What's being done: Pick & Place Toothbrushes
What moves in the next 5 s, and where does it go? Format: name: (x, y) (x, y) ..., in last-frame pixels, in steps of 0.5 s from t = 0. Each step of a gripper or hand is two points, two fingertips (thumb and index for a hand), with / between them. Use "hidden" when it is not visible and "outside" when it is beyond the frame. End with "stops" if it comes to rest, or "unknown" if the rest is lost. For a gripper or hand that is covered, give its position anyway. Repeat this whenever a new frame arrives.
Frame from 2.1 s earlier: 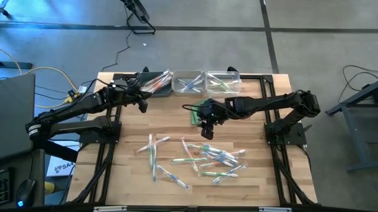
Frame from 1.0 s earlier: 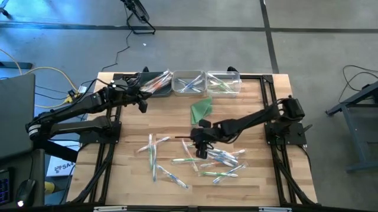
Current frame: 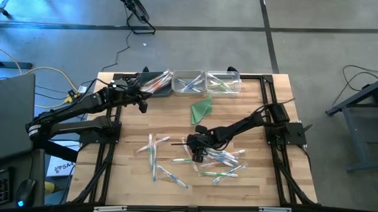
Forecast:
green wrapped toothbrush: (204, 148) (204, 148) (208, 130) (213, 112) (216, 93) (219, 74) (218, 79) (220, 81) stops
hand on the right: outside outside outside outside outside (234, 207)/(237, 201) (234, 199)/(235, 191) (237, 197)/(241, 190) (237, 199)/(242, 192) (237, 201)/(242, 194) (238, 196)/(243, 190)
robot's left gripper: (151, 94)/(151, 94) (151, 95)/(151, 95) (151, 95)/(151, 95) (151, 95)/(151, 95) (151, 91)/(151, 91) (149, 86)/(149, 86) stops
robot's right gripper: (191, 148)/(191, 144) (190, 147)/(191, 144) (191, 145)/(191, 144) (194, 114)/(194, 114) (204, 80)/(204, 80) (209, 65)/(209, 64) (207, 71)/(207, 71) (209, 73)/(209, 72) (211, 77)/(213, 73) (213, 71)/(215, 66) (210, 71)/(212, 67)

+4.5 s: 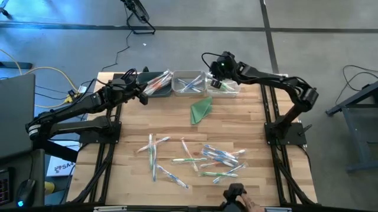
hand on the right: (237, 201)/(242, 194) (238, 196)/(243, 190) (239, 192)/(243, 185) (243, 188)/(248, 183) (241, 189)/(246, 183) (240, 192)/(244, 186) (241, 190)/(246, 183) (241, 190)/(245, 183) (239, 190)/(244, 183) stops
robot's left gripper: (147, 84)/(147, 84) (148, 85)/(148, 85) (150, 90)/(150, 90) (152, 98)/(152, 98) (147, 92)/(147, 92) (148, 89)/(148, 89) (159, 109)/(159, 109) (151, 136)/(151, 136) (149, 144)/(149, 144) (151, 149)/(151, 149) (146, 155)/(152, 153)
robot's right gripper: (213, 71)/(215, 66) (210, 71)/(212, 67) (207, 51)/(210, 47) (211, 37)/(215, 33) (211, 42)/(215, 39) (209, 44)/(212, 40) (210, 48)/(213, 44) (209, 48)/(212, 45) (208, 49)/(211, 45) (207, 52)/(209, 48) (207, 53)/(209, 49)

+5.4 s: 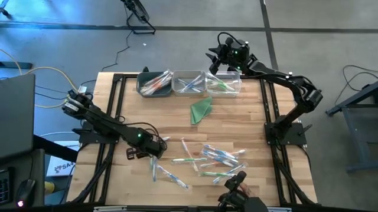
green wrapped toothbrush: (151, 151) (151, 151) (151, 151) (152, 150) (152, 149) (152, 148) (152, 148) (152, 147) (155, 141) (157, 135) (164, 118)
robot's left gripper: (147, 155)/(152, 153) (148, 155)/(153, 154) (145, 154)/(151, 153) (151, 152)/(156, 150) (147, 153)/(152, 152) (147, 151)/(153, 150) (148, 151)/(153, 150) (152, 152)/(152, 151) (152, 149)/(153, 149) (158, 142)/(158, 142) (164, 125)/(164, 125)

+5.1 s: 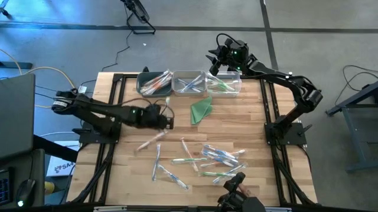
green wrapped toothbrush: (165, 115) (169, 95) (171, 82) (170, 72) (169, 67) (170, 65) (172, 66) (173, 67) (173, 69) (175, 72) (177, 74)
hand on the right: (237, 190)/(240, 184) (237, 192)/(240, 186) (237, 192)/(240, 186) (232, 196)/(235, 190) (224, 203)/(227, 197) (213, 205)/(216, 199) (198, 205)/(200, 199) (192, 205)/(194, 199) (194, 206)/(196, 200) (194, 209)/(197, 204) outside
robot's left gripper: (165, 122)/(166, 122) (172, 100)/(172, 100) (172, 87)/(172, 87) (170, 79)/(170, 79) (170, 70)/(170, 70) (172, 68)/(172, 69) (173, 69)/(173, 69) (174, 69)/(174, 70) (175, 72)/(175, 73) (176, 74)/(176, 74) (180, 79)/(180, 79)
robot's right gripper: (207, 55)/(209, 52) (208, 59)/(210, 55) (208, 59)/(210, 56) (205, 53)/(207, 49) (196, 55)/(198, 51) (191, 57)/(193, 53) (179, 65)/(180, 62) (175, 65)/(176, 62) (175, 67)/(176, 63) (179, 67)/(179, 64) (176, 74)/(176, 70)

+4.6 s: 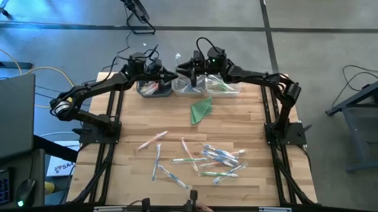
green wrapped toothbrush: (176, 72) (177, 75) (178, 77) (180, 78) (191, 75) (210, 73) (218, 79) (222, 82) stops
hand on the right: (194, 210)/(197, 205) outside outside outside (197, 211)/(199, 207) outside outside outside outside (235, 201)/(238, 196) (228, 206)/(231, 200)
robot's left gripper: (177, 76)/(177, 76) (180, 79)/(180, 79) (179, 79)/(179, 80) (178, 76)/(179, 79) (170, 68)/(173, 73) (167, 67)/(170, 72) (166, 69)/(170, 73) stops
robot's right gripper: (178, 70)/(179, 66) (175, 74)/(176, 70) (175, 71)/(175, 70) (175, 70)/(176, 70) (185, 63)/(185, 63) (207, 66)/(208, 66) (218, 69)/(218, 69) (223, 74)/(223, 73) (219, 76)/(223, 72) (204, 61)/(208, 57) (200, 67)/(203, 61)

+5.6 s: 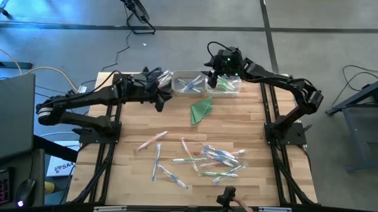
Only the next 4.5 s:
robot's left gripper: (170, 93)/(172, 96) (167, 107)/(168, 108) (165, 110)/(165, 110) (157, 114)/(157, 114) (159, 115)/(159, 115) (158, 113)/(160, 116) (163, 114)/(165, 117) (163, 124)/(166, 126) (158, 129)/(160, 132) (158, 129)/(160, 132)

